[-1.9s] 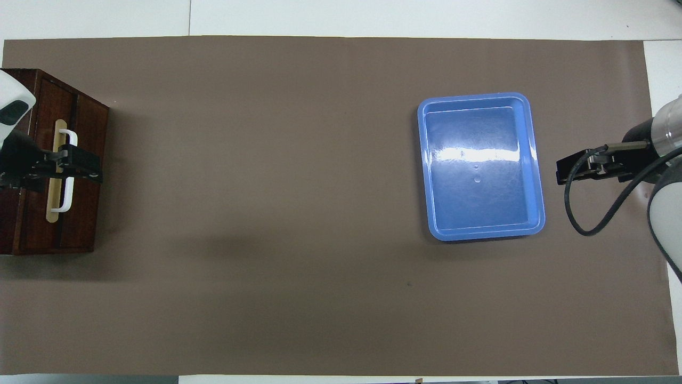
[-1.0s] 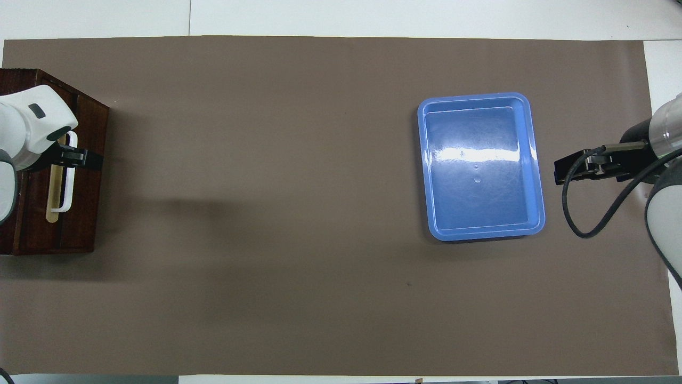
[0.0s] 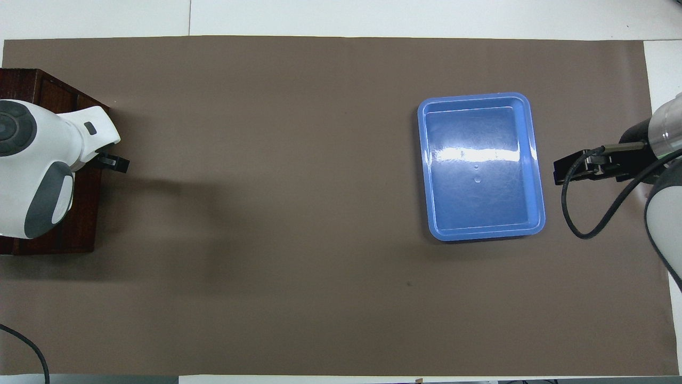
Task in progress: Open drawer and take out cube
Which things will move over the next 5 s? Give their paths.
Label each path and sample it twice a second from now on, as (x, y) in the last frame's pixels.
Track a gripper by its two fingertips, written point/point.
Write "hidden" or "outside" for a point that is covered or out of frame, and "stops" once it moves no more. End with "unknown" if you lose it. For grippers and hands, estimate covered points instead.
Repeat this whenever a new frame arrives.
wooden drawer with white handle: (19, 166) (60, 166) (82, 166) stops
yellow cube: hidden hidden hidden (97, 174) (97, 174) (97, 174) (90, 169) (120, 146) (173, 152) (235, 170) (264, 176)
robot's left gripper: (113, 162)/(67, 149) (184, 159)/(138, 155) (207, 159)/(161, 159) (125, 125)/(74, 145) (80, 139)/(50, 178) (86, 149)/(74, 192) (87, 157)/(81, 181) (93, 129)/(93, 158) (205, 154)/(210, 181) (249, 170)/(254, 196) (248, 167)/(254, 192)
robot's right gripper: (616, 174)/(559, 178) (616, 174)/(558, 178) (616, 174)/(558, 178) (616, 174)/(559, 178) (617, 174)/(559, 178) (618, 174)/(561, 178) (619, 177)/(562, 182) (619, 177)/(562, 182) (617, 178)/(560, 183) (568, 197)/(518, 188) (458, 204)/(422, 175)

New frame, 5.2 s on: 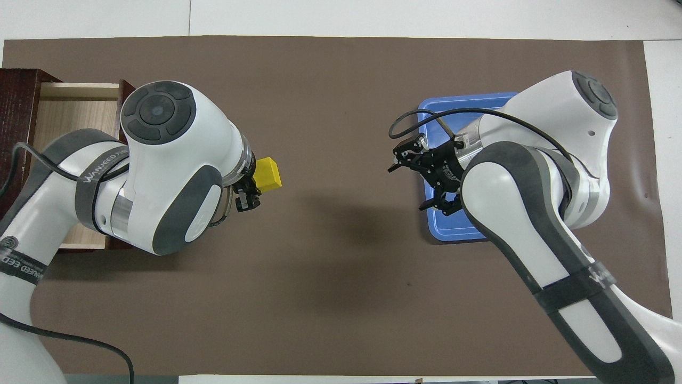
yellow cube: (264, 175) (266, 175) (272, 180) (280, 187) (280, 185) (280, 183) (280, 184) (279, 187) (276, 187) (282, 183) (334, 163)
robot's left gripper: (248, 165)/(254, 190) (250, 165)/(255, 190) (262, 173)/(267, 199) (265, 176)/(269, 201) (264, 173)/(269, 198) (264, 172)/(269, 197) (264, 175)/(269, 200) (263, 176)/(268, 201) (252, 166)/(260, 200) (176, 134)/(182, 177) (128, 126)/(126, 170)
robot's right gripper: (423, 204)/(394, 170) (359, 196)/(339, 158) (316, 196)/(302, 156) (302, 208)/(287, 168) (297, 208)/(284, 167) (292, 214)/(279, 173) (285, 208)/(276, 175) (280, 202)/(274, 177) (279, 201)/(272, 176) (281, 202)/(274, 178) (353, 161)/(347, 137)

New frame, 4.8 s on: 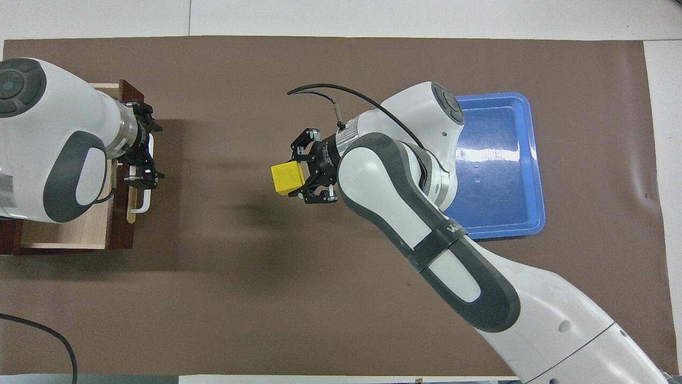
wooden drawer with white handle: (82, 166) (68, 166) (23, 166) stops
yellow cube: (288, 178) (404, 140) (463, 162) (481, 176) (484, 177) (479, 177) stops
robot's left gripper: (138, 127)/(139, 170) (111, 126)/(106, 170) (55, 128)/(50, 172) (52, 130)/(43, 173) (68, 140)/(31, 176) (82, 173)/(25, 190) (88, 196)/(30, 210) (96, 188)/(41, 203) (103, 194)/(47, 207) stops
robot's right gripper: (310, 179)/(305, 154) (408, 155)/(401, 131) (465, 174)/(455, 153) (486, 195)/(477, 175) (482, 188)/(477, 167) (473, 190)/(469, 168) (479, 197)/(471, 161) (489, 186)/(476, 150) (509, 181)/(486, 146) (554, 179)/(513, 160) (585, 160)/(536, 163)

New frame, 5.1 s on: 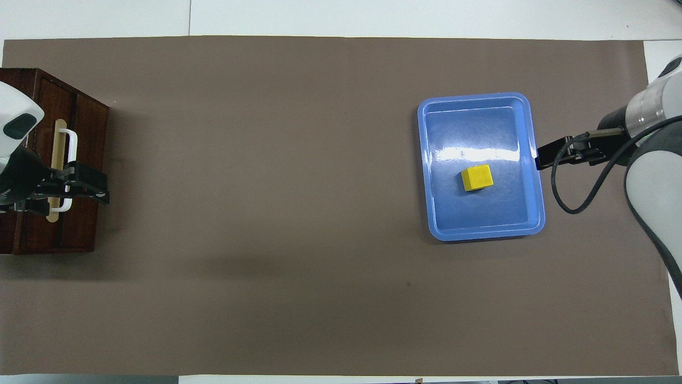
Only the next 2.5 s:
robot's right gripper: (590, 159)/(541, 164) (627, 169)/(572, 179) stops

